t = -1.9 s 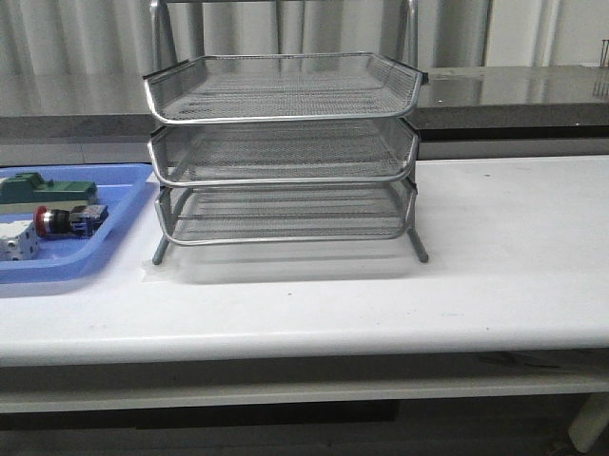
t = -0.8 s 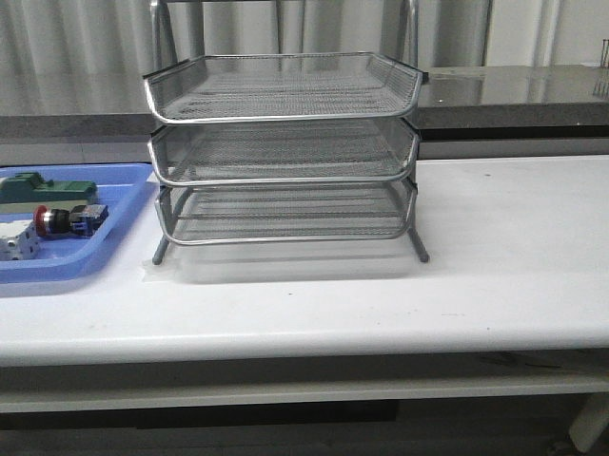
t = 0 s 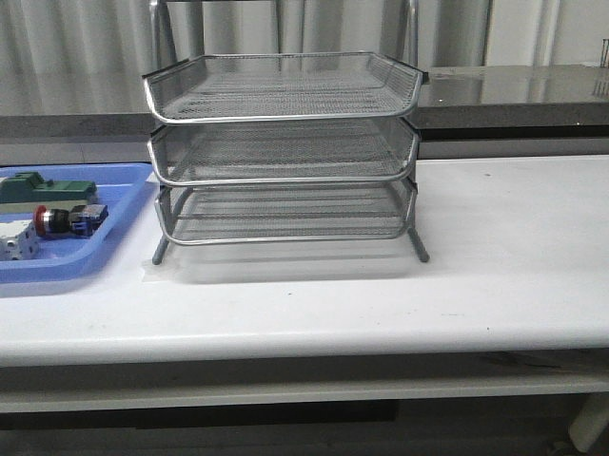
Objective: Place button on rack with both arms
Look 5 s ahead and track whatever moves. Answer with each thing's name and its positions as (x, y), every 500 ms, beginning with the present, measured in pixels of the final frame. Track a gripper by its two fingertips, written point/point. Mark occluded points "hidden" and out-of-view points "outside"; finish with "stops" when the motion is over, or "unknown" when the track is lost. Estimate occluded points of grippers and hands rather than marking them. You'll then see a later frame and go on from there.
silver mesh tray: (284, 150) (284, 150) (284, 150) (284, 150) (284, 150) (284, 150) (284, 150) (283, 149) (282, 149) (282, 163) (282, 181)
robot's right gripper: outside outside (588, 81)/outside (495, 109)/(524, 145) (425, 152)/(445, 185) (396, 143)/(413, 174) (388, 150)/(404, 179) (387, 166)/(392, 177) (384, 165)/(388, 174) (392, 191)/(397, 202) (417, 229)/(423, 240)

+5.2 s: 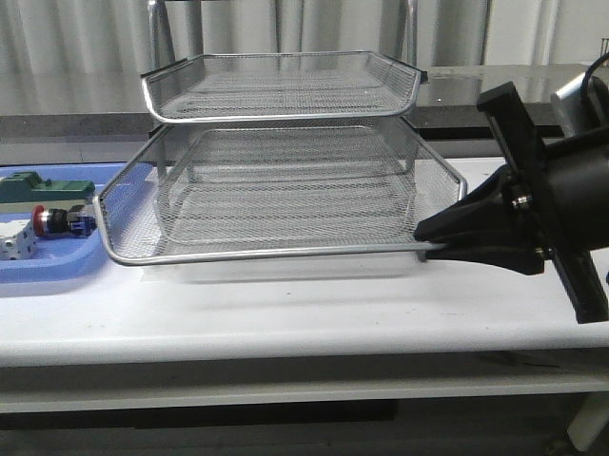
robot's right gripper: (427, 238)/(434, 250) (430, 239)/(450, 270) (421, 226)/(454, 278) (434, 205)/(472, 256) (553, 202)/outside outside outside outside stops

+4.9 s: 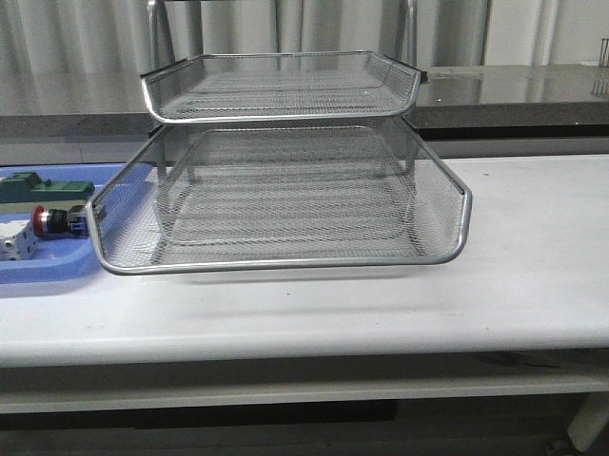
red push button switch: (70, 220) (70, 220) (70, 220) (70, 220) (70, 220) (70, 220) (70, 220) (70, 220) (69, 219) (69, 211) (69, 202)
robot's left gripper: outside outside outside outside outside outside (18, 117)/(42, 137) (51, 170)/(71, 189) (72, 200)/(88, 222) (77, 210)/(92, 233) (82, 196)/(90, 208)

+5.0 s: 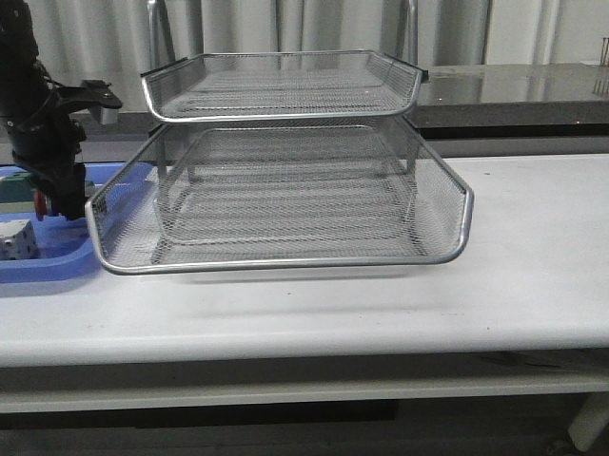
red push button switch: (69, 202) (54, 164) (30, 92) (21, 48) (110, 30) (221, 81) (251, 146) (261, 184) (259, 194) stops
robot's left gripper: (82, 196)/(90, 208) (62, 158)/(71, 168) (26, 86)/(39, 95) outside/(7, 44) outside/(138, 6) (260, 101)/(271, 112) (280, 151)/(291, 163) (279, 163)/(296, 182) (264, 133)/(284, 149) outside outside

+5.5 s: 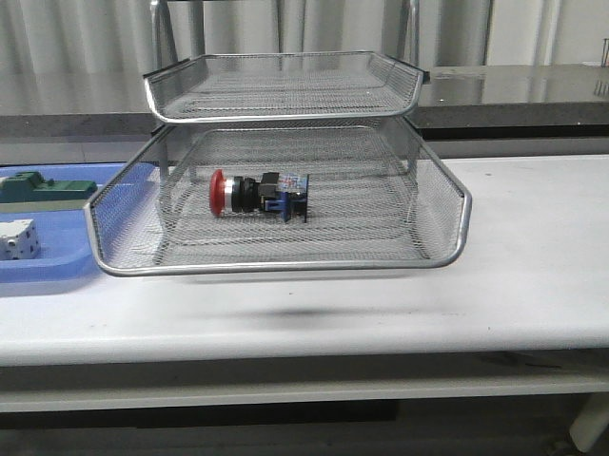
red push button switch: (259, 194) (259, 194) (259, 194) (259, 194) (259, 194) (259, 194) (259, 194) (259, 194) (259, 194) (264, 184) (267, 163)
silver mesh tray: (280, 198) (280, 198) (280, 198) (280, 198) (280, 198) (280, 198) (280, 198) (280, 198) (280, 198) (282, 187) (282, 167)
robot's right gripper: outside outside outside outside outside outside (590, 125)/(590, 125) (410, 267)/(410, 267) (325, 336)/(325, 336) (328, 289)/(328, 289) (320, 245)/(320, 245)

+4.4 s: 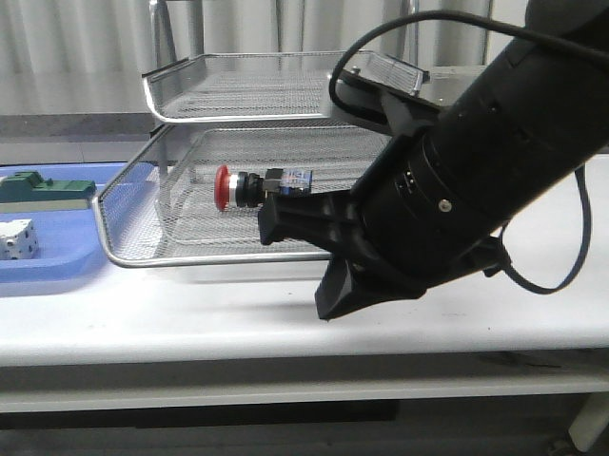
red push button switch: (264, 189) (266, 166) (268, 148) stops
silver mesh tray: (282, 191) (282, 170) (283, 154) stops
robot's right gripper: (327, 304)/(327, 304) (328, 256)/(328, 256) (300, 217)/(300, 217) (306, 217)/(306, 217) (324, 226)/(324, 226) (467, 170)/(467, 170) outside outside outside outside outside

